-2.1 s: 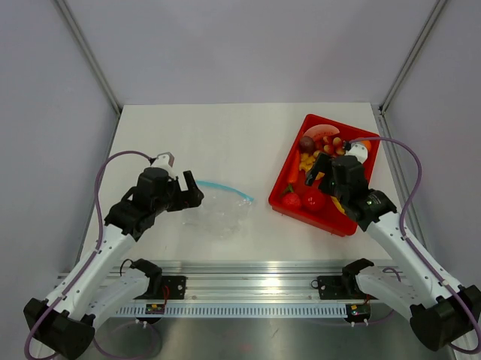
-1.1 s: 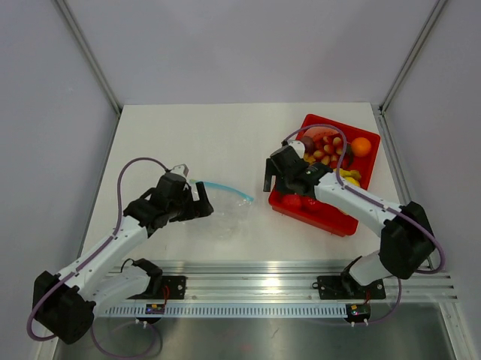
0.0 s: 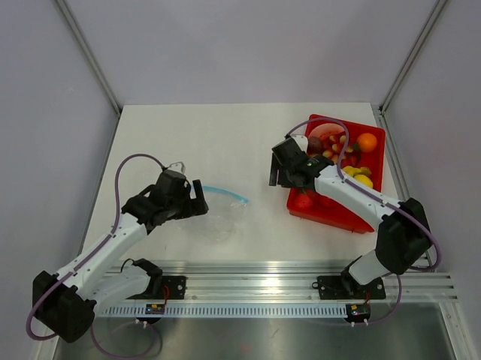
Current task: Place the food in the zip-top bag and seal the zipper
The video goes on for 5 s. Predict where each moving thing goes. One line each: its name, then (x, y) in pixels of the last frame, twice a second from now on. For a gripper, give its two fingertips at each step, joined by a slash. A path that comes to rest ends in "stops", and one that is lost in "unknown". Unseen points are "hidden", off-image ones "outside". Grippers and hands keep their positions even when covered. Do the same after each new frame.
clear zip-top bag with blue zipper: (213, 212) (211, 212) (213, 207) (232, 185) (247, 173) (249, 173) (250, 173) (250, 174) (248, 177) (244, 180) (242, 180)
robot's left gripper: (183, 212)/(207, 207) (179, 215)/(203, 210) (177, 219)/(201, 213) (192, 187)/(216, 183) (231, 164)/(247, 158) (251, 159)/(257, 156) (255, 155)/(263, 151) (259, 159)/(266, 156) (262, 161)/(262, 161) (257, 164)/(257, 164) (257, 167)/(257, 167)
robot's right gripper: (274, 181)/(294, 183) (236, 199)/(257, 194) (237, 199)/(237, 199) (261, 175)/(261, 175) (267, 176)/(267, 176) (268, 176)/(268, 176) (268, 176)/(268, 176) (268, 176)/(268, 176) (265, 177)/(274, 176) (260, 164)/(276, 164) (258, 174)/(268, 174)

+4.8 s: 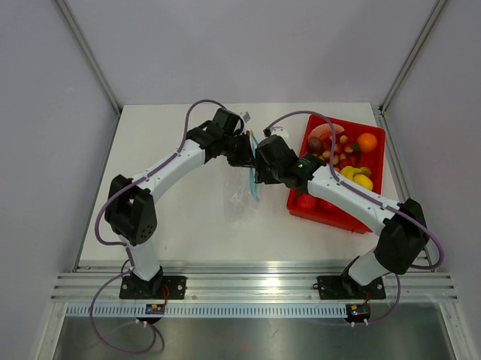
clear zip-top bag with blue zipper: (242, 180) (242, 182) (240, 184) (249, 178) (250, 182) (256, 186) (255, 187) (254, 187) (252, 187) (261, 185) (262, 184)
robot's left gripper: (257, 166)/(257, 166) (256, 169)/(256, 169) (257, 171)/(257, 171) (263, 160)/(263, 160) (265, 169)/(265, 169) (267, 175)/(267, 175) (266, 176)/(266, 176) (267, 176)/(267, 176) (270, 172)/(270, 172) (269, 174)/(269, 174) (264, 172)/(264, 172)
robot's right gripper: (257, 176)/(269, 175) (259, 169)/(273, 170) (265, 171)/(265, 171) (284, 168)/(284, 168) (282, 170)/(282, 170) (277, 172)/(285, 175) (275, 170)/(277, 171) (264, 181)/(264, 181) (267, 185)/(267, 185) (281, 181)/(288, 184) (277, 177)/(284, 180)

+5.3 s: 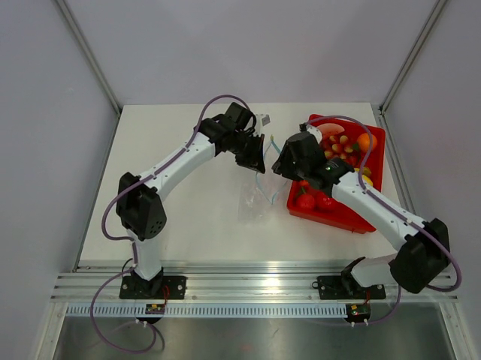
clear zip-top bag with blue zipper: (262, 183) (261, 184) (262, 181) (263, 179) (261, 176) (257, 172) (256, 169) (259, 168) (261, 168) (264, 167) (266, 166)
matte red toy peach: (306, 202) (306, 202) (306, 202) (306, 202) (306, 202) (306, 202) (306, 202) (306, 202) (306, 202) (309, 195) (311, 174)
robot's left gripper: (265, 171)/(265, 171) (265, 172)/(265, 172) (255, 174)/(263, 176) (258, 174)/(261, 174) (259, 176)/(259, 176) (252, 168)/(252, 168) (254, 168)/(254, 168) (256, 165)/(256, 165) (258, 167)/(258, 167) (260, 167)/(260, 167) (262, 164)/(262, 164)
robot's right gripper: (274, 167)/(283, 170) (274, 168)/(289, 172) (281, 174)/(281, 174) (280, 171)/(280, 171) (280, 172)/(280, 172) (285, 174)/(285, 174) (285, 162)/(303, 169) (307, 186)/(326, 196) (297, 198)/(316, 207) (302, 195)/(316, 202) (309, 170)/(324, 178)

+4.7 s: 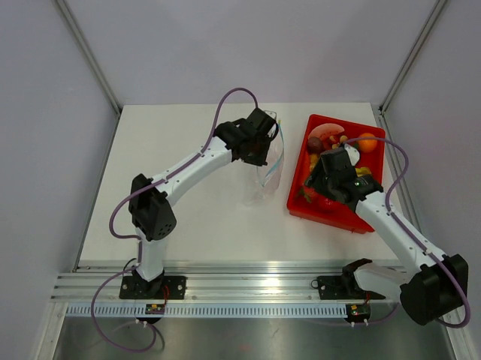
clear zip-top bag with blue zipper: (265, 165) (267, 166) (267, 170) (267, 174) (261, 180) (264, 182) (264, 182) (269, 181) (274, 178) (272, 175) (272, 167)
matte red toy peach: (312, 189) (310, 160) (296, 160) (282, 161) (287, 170) (287, 172) (286, 177) (274, 185) (277, 187) (259, 189) (260, 185)
robot's left gripper: (261, 163)/(261, 163) (263, 165)/(263, 165) (267, 166)/(267, 166) (269, 171)/(269, 171) (273, 174)/(273, 174) (277, 175)/(277, 175) (276, 174)/(276, 174) (275, 174)/(275, 174) (268, 173)/(268, 173) (260, 168)/(260, 168) (262, 162)/(262, 162)
robot's right gripper: (307, 182)/(322, 189) (305, 155)/(319, 163) (277, 151)/(291, 158) (276, 155)/(290, 163) (281, 165)/(295, 172) (279, 166)/(297, 174) (285, 167)/(299, 173) (296, 172)/(312, 179) (298, 172)/(298, 172) (301, 174)/(301, 174) (295, 162)/(295, 162)

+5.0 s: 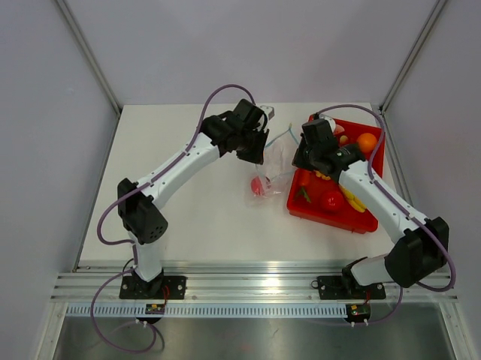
clear zip-top bag with blue zipper: (272, 166) (265, 170) (264, 170) (263, 170) (264, 171) (266, 172) (265, 175) (265, 177) stops
matte red toy peach: (260, 185) (248, 185) stops
shiny red toy tomato: (331, 200) (331, 200) (331, 200) (331, 199) (331, 197) (327, 173) (304, 179) (281, 184) (265, 187) stops
robot's right gripper: (295, 161)/(295, 161) (291, 161)/(312, 167) (328, 179)/(349, 192) (322, 191)/(343, 205) (324, 189)/(341, 201) (320, 154)/(338, 165) (277, 152)/(296, 159) (271, 156)/(293, 164) (307, 155)/(317, 160) (310, 177)/(324, 183) (301, 180)/(315, 185)

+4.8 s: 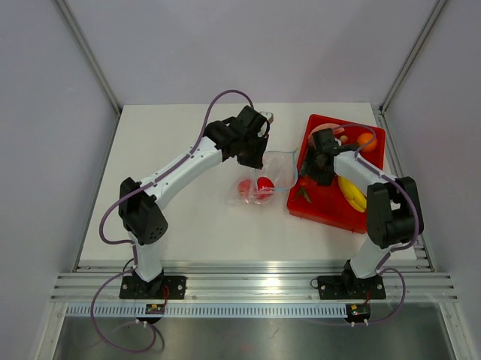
orange toy carrot with green leaves: (305, 175) (311, 172) (324, 156) (307, 154) (316, 159) (320, 178) (320, 187) (320, 186) (322, 183) (327, 178) (328, 176)
robot's right gripper: (302, 178)/(318, 184) (306, 177)/(315, 181) (320, 164)/(330, 168) (294, 160)/(304, 164) (303, 170)/(313, 175) (317, 180)/(332, 192) (319, 184)/(332, 192) (316, 181)/(327, 187) (321, 183)/(324, 184) (337, 164)/(338, 165) (333, 166)/(335, 167)

